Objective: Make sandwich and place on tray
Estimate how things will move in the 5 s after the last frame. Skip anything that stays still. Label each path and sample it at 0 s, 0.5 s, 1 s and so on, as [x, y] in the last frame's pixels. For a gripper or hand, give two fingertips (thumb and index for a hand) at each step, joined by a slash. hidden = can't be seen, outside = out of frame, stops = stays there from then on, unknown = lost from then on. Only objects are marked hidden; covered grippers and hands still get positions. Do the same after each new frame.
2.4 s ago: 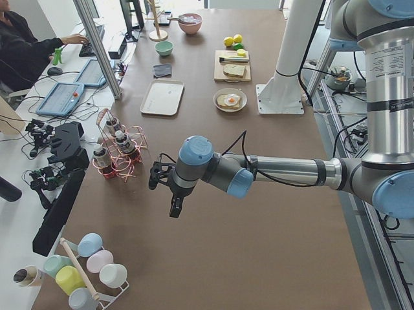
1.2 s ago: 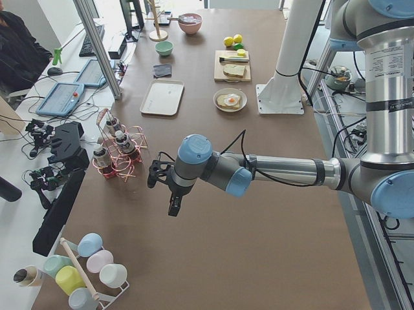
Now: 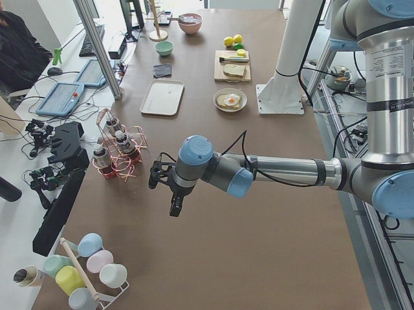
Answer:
robot's left gripper: [173, 213]/[177, 191] [173, 213]/[177, 191] [172, 211]/[177, 189] [172, 209]/[177, 187] [170, 207]/[175, 185] [172, 208]/[177, 186] [176, 204]/[181, 182] [180, 203]/[185, 181] [179, 197]/[183, 175] [175, 164]/[178, 145] [185, 136]/[185, 119]
robot's right gripper: [201, 2]/outside [201, 3]/outside [200, 2]/outside [199, 2]/outside [199, 3]/outside [200, 3]/outside [201, 3]/outside [202, 3]/outside [198, 3]/outside [193, 15]/[191, 11] [195, 28]/[194, 25]

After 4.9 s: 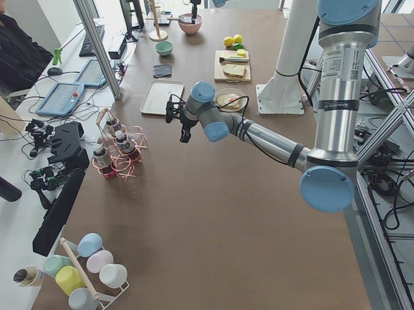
robot's left gripper: [181, 142]/[182, 125] [195, 125]/[194, 109] [202, 120]/[202, 104] [204, 114]/[203, 100] stops
robot's right gripper: [193, 25]/[193, 22] [203, 36]/[202, 33] [216, 52]/[216, 48] [226, 63]/[225, 59] [232, 67]/[231, 62] [233, 67]/[233, 64] [234, 69]/[234, 65] [234, 68]/[233, 67] [232, 65]/[232, 65] [230, 65]/[230, 64] [228, 76]/[228, 76]

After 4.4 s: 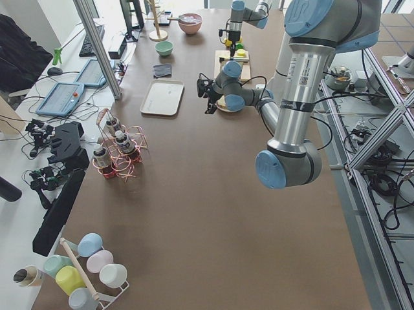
robot's left gripper: [206, 113]/[204, 99] [205, 114]/[204, 100] [205, 115]/[204, 101] [205, 115]/[204, 101] [205, 115]/[204, 101] [207, 114]/[205, 100] [216, 111]/[214, 99] [225, 111]/[224, 105] [228, 114]/[227, 109] [228, 115]/[228, 110] [228, 114]/[228, 112]
robot's right gripper: [230, 64]/[230, 64] [227, 74]/[227, 74] [229, 84]/[229, 84] [229, 90]/[229, 90] [229, 91]/[229, 89] [224, 82]/[224, 81] [213, 69]/[214, 69] [208, 65]/[210, 64] stops

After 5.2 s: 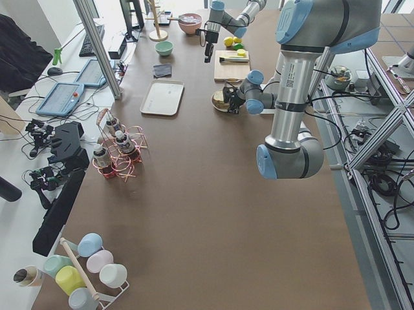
plain bread slice: [226, 98] [215, 92] [203, 86] [190, 84] [174, 87] [158, 89] [157, 91] stops
round white plate: [227, 101] [216, 94] [205, 88] [192, 86] [176, 89] [161, 91] [160, 93] [161, 94] stops
toast with fried egg: [226, 101] [216, 95] [205, 89] [191, 88] [175, 90] [159, 93] [158, 95] [160, 96] stops
robot's left gripper: [228, 113]/[228, 112] [226, 104]/[226, 104] [215, 99]/[215, 98] [195, 96]/[195, 95] [169, 98]/[168, 98] [163, 102]/[163, 102] [167, 102]/[167, 102] [168, 105]/[167, 104] [166, 108]/[165, 104] [168, 106]/[165, 99] [178, 107]/[173, 93]
robot's right gripper: [206, 65]/[208, 64] [206, 64]/[208, 64] [209, 56]/[211, 56] [210, 46]/[212, 46] [208, 44]/[211, 44] [207, 44]/[210, 44] [206, 44]/[209, 44] [205, 44]/[208, 44] [205, 44]/[208, 44] [205, 44]/[208, 44] [202, 40]/[206, 40]

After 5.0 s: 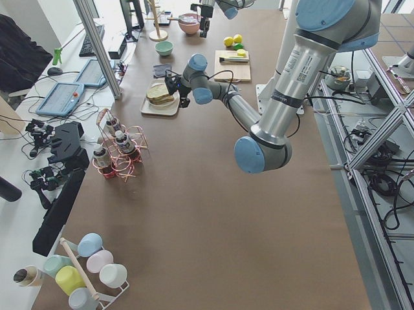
human hand: outside outside outside outside outside outside outside outside [54, 30]/[59, 34] [64, 32]/[69, 34] [77, 35]/[82, 34]
robot's left gripper: [179, 107]/[173, 93] [182, 118]/[179, 103] [175, 142]/[176, 126] [175, 178]/[179, 160] [181, 203]/[185, 180] [180, 192]/[183, 170] [189, 210]/[194, 189] [191, 208]/[195, 187] stops
robot's right gripper: [202, 40]/[205, 40] [196, 33]/[198, 32] [197, 22]/[197, 18] [206, 8]/[205, 2] [211, 3]/outside stops

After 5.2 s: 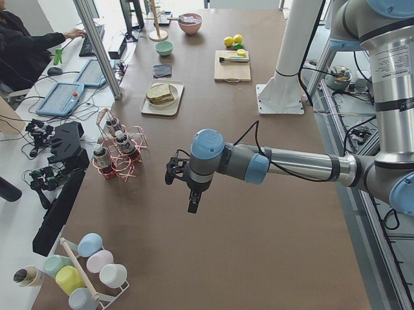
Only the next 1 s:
robot's left gripper: [192, 210]/[197, 188] [192, 211]/[196, 189] [184, 208]/[189, 186]

